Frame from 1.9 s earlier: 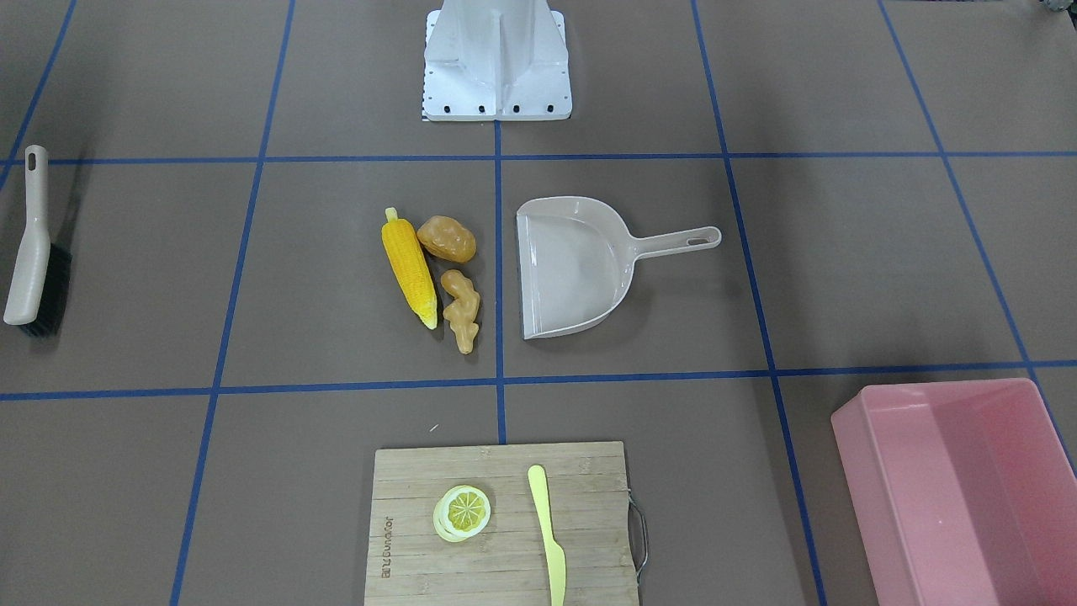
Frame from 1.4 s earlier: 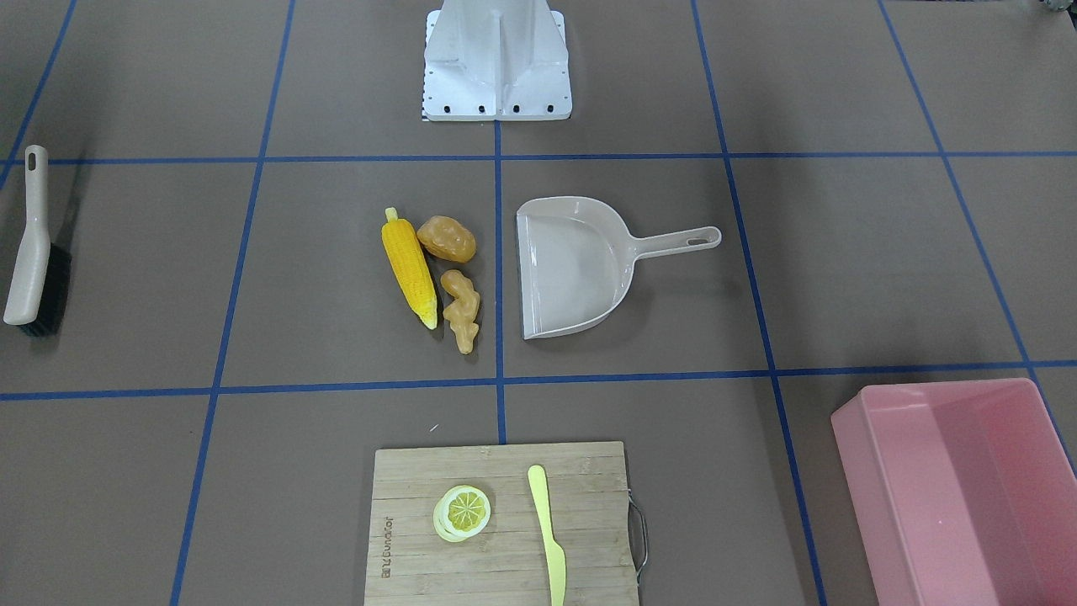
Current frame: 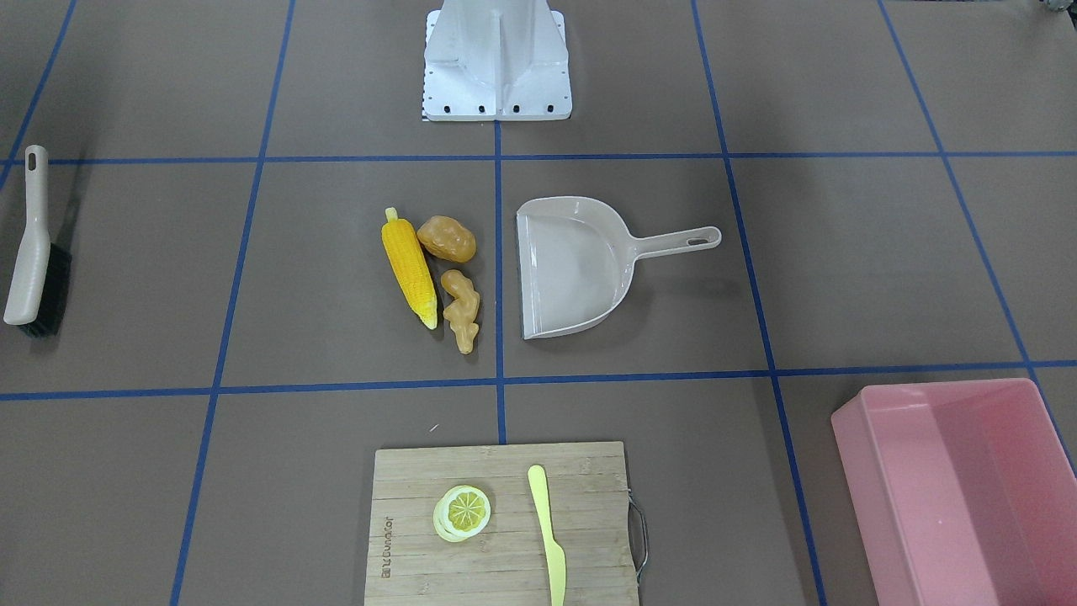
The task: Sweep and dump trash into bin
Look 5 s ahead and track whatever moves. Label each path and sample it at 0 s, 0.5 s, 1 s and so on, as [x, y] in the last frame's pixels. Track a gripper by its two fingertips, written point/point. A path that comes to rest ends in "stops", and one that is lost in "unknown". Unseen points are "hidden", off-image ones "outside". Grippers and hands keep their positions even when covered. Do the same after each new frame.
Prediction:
robot's left gripper: outside outside outside [1002, 249]/[930, 198] [780, 224]/[740, 161] [697, 226]/[677, 166] [698, 282]/[684, 226] [684, 286]/[671, 233] [669, 279]/[657, 229] [659, 270]/[647, 220] [653, 272]/[640, 223]
robot's right gripper: outside outside outside outside [16, 188]/outside [43, 180]/outside [48, 187]/outside [66, 183]/[6, 188] [80, 180]/[21, 186] [72, 180]/[35, 184] [63, 173]/[45, 175]

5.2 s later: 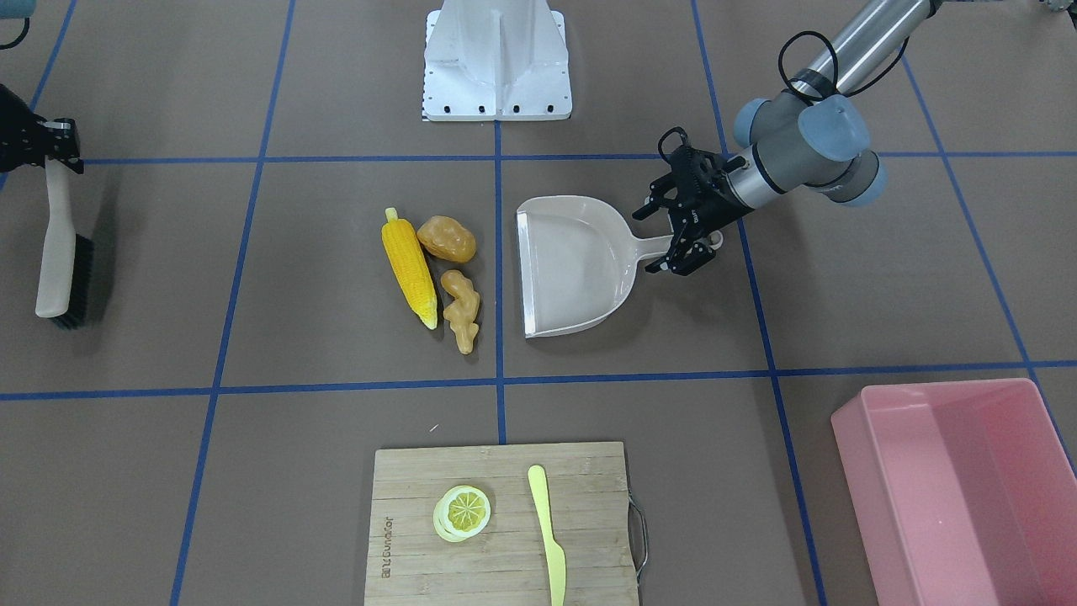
white hand brush with black bristles: [62, 247] [152, 245] [241, 242] [307, 241] [363, 241] [407, 242] [432, 247] [457, 252] [477, 257] [494, 263] [510, 269]
yellow corn cob: [409, 268] [409, 268] [409, 268] [415, 267] [424, 266] [437, 266] [460, 264] [482, 263] [500, 261] [513, 259] [527, 256]
brown potato: [448, 239] [448, 239] [448, 239] [451, 238] [456, 237] [468, 234] [489, 231] [511, 227] [528, 226] [540, 227] [552, 227]
tan ginger root: [461, 310] [461, 310] [461, 310] [462, 310] [464, 310] [472, 310] [490, 309] [509, 308] [526, 309] [540, 312] [555, 314]
robot's right gripper: [81, 170]/[63, 173] [155, 174]/[137, 178] [250, 165]/[233, 168] [335, 155]/[318, 157] [371, 155]/[355, 158] [403, 161]/[387, 163] [421, 164]/[405, 167] [448, 169]/[432, 172] [470, 173]/[454, 175] [485, 175]/[469, 177] [505, 183]/[488, 185]

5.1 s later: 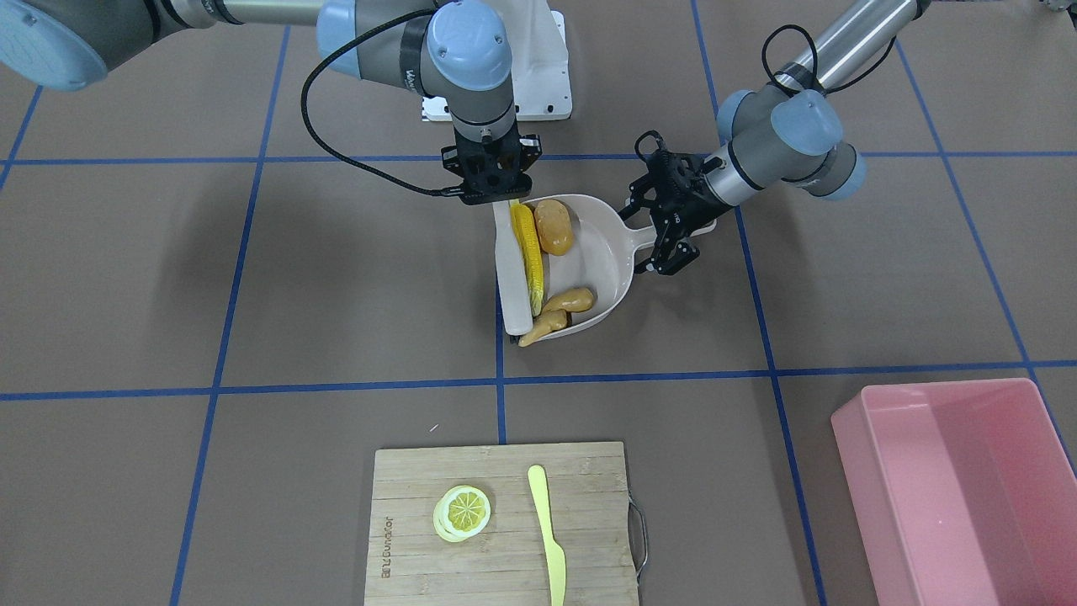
white hand brush with black bristles: [512, 269] [510, 276] [508, 283] [501, 287] [453, 266] [408, 253] [368, 256] [387, 273] [411, 283] [435, 287] [459, 283]
yellow corn cob: [528, 256] [516, 261] [504, 265] [490, 272] [457, 293] [437, 306] [437, 306] [444, 305] [453, 302] [467, 298] [489, 291]
robot's right gripper: [506, 183]/[490, 186] [518, 183]/[501, 186] [527, 190]/[510, 193] [501, 191]/[482, 193] [463, 176]/[445, 178] [396, 148]/[377, 149] [346, 164]/[328, 167] [362, 203]/[345, 207] [381, 217]/[364, 222] [408, 202]/[391, 208] [426, 197]/[410, 203]

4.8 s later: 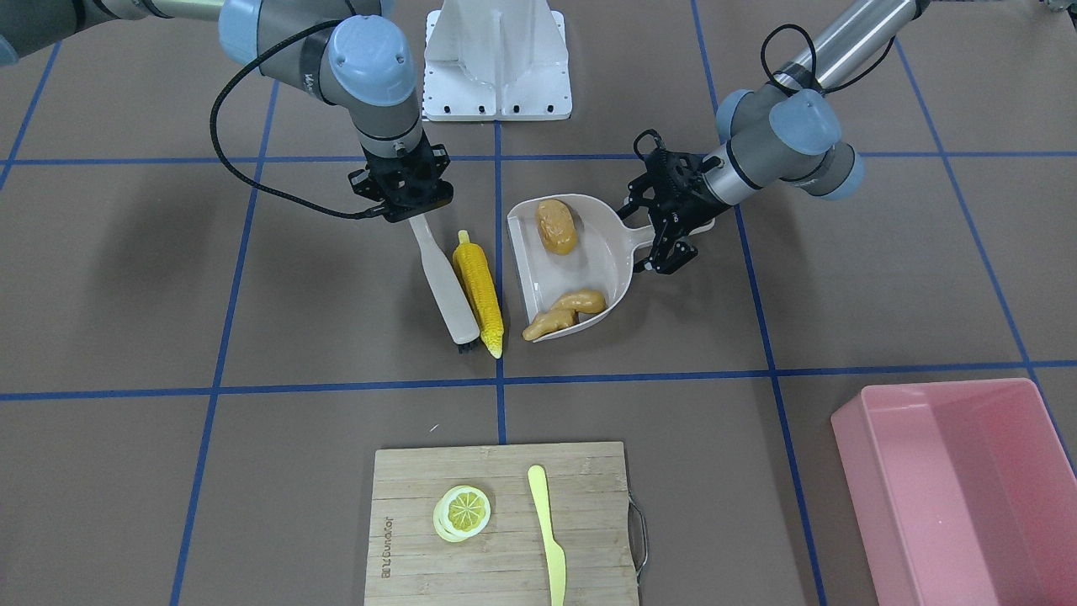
white hand brush with black bristles: [446, 283] [475, 283] [495, 280] [514, 277] [533, 275] [518, 281] [502, 287] [458, 291] [362, 290] [267, 288] [168, 280]
white plastic dustpan: [587, 263] [586, 263] [585, 263] [583, 263] [582, 263] [579, 262] [575, 261] [581, 267] [604, 283] [628, 299] [708, 331]
yellow corn cob: [480, 295] [500, 287] [519, 281] [539, 275] [558, 270] [553, 269] [547, 268] [552, 273] [577, 289] [603, 305] [690, 342]
brown potato: [557, 227] [557, 227] [563, 227] [570, 227] [577, 227] [573, 227] [568, 226] [573, 230] [596, 243] [619, 256] [692, 289]
tan ginger root: [565, 313] [567, 312] [575, 303] [584, 292] [594, 282] [589, 280] [584, 279] [591, 283] [622, 299] [652, 315] [733, 343]
robot's left gripper: [632, 269]/[617, 221] [632, 269]/[617, 221] [632, 269]/[617, 221] [630, 270]/[614, 222] [629, 270]/[613, 221] [628, 270]/[613, 222] [625, 267]/[611, 224] [615, 254]/[610, 236] [613, 246]/[608, 229] [656, 255]/[647, 237] [750, 301]/[732, 283]
robot's right gripper: [416, 199]/[400, 205] [448, 200]/[432, 205] [480, 199]/[465, 203] [506, 195]/[490, 199] [521, 188]/[505, 192] [518, 191]/[501, 195] [490, 202]/[473, 206] [471, 201]/[454, 204] [402, 198]/[384, 199] [304, 203]/[285, 203] [181, 188]/[161, 187]

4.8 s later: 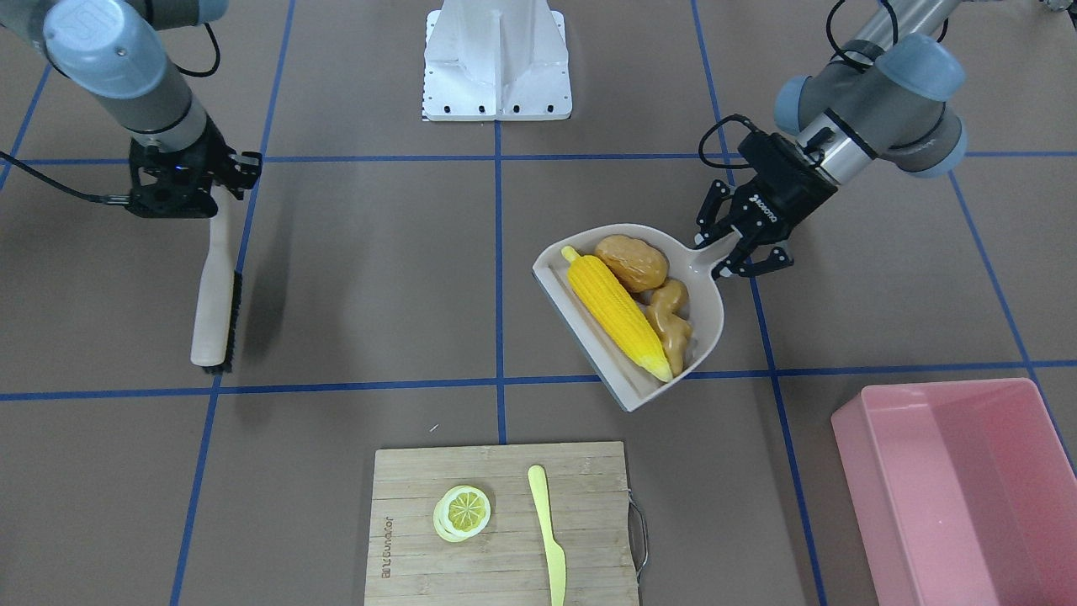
white hand brush with black bristles: [215, 288] [113, 270] [35, 258] [27, 260] [20, 263] [15, 261] [15, 253] stops
white plastic dustpan: [641, 308] [786, 358] [900, 396] [932, 402] [964, 408] [973, 398] [941, 361] [879, 336] [801, 309] [708, 279] [615, 249]
yellow corn cob: [616, 313] [776, 376] [902, 431] [935, 463] [967, 495] [987, 518] stops
brown potato: [631, 263] [763, 320] [876, 373] [935, 414] [994, 454] [1023, 480] [1001, 481] stops
tan ginger root: [668, 323] [808, 365] [910, 396] hidden hidden hidden [974, 436] [957, 433] [947, 431] stops
robot's left gripper: [704, 284]/[690, 266] [810, 313]/[789, 298] [914, 327]/[896, 322] [945, 330]/[933, 330] [956, 333]/[958, 340] [946, 334]/[955, 342] [931, 304]/[931, 302] [915, 270]/[896, 254] [837, 275]/[817, 255] [722, 286]/[709, 268] [634, 244]/[628, 227]
robot's right gripper: [240, 196]/[220, 196] [123, 178]/[103, 178] [52, 167]/[32, 168] [37, 172]/[18, 172] [35, 183]/[16, 184] [36, 187]/[18, 187] [43, 186]/[6, 187] [46, 183]/outside [6, 182]/outside outside outside

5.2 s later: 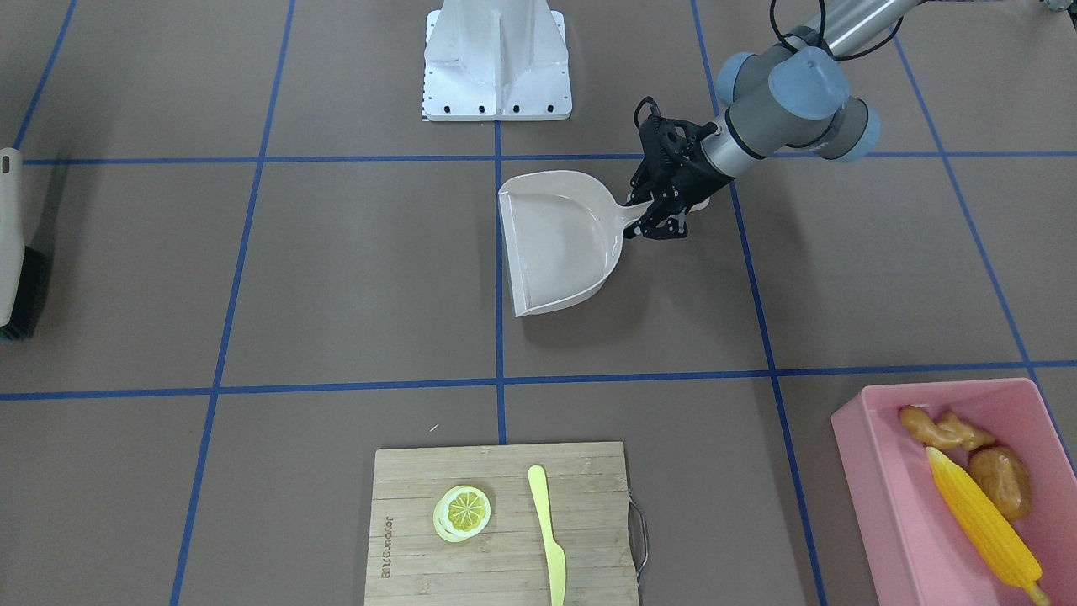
robot's left gripper: [625, 237]/[621, 220] [636, 241]/[636, 225] [642, 242]/[640, 225] [641, 243]/[638, 226] [635, 243]/[631, 226] [630, 243]/[627, 226] [630, 243]/[627, 226] [636, 251]/[629, 216] [646, 242]/[635, 193] [697, 248]/[677, 198] [812, 306]/[763, 261]

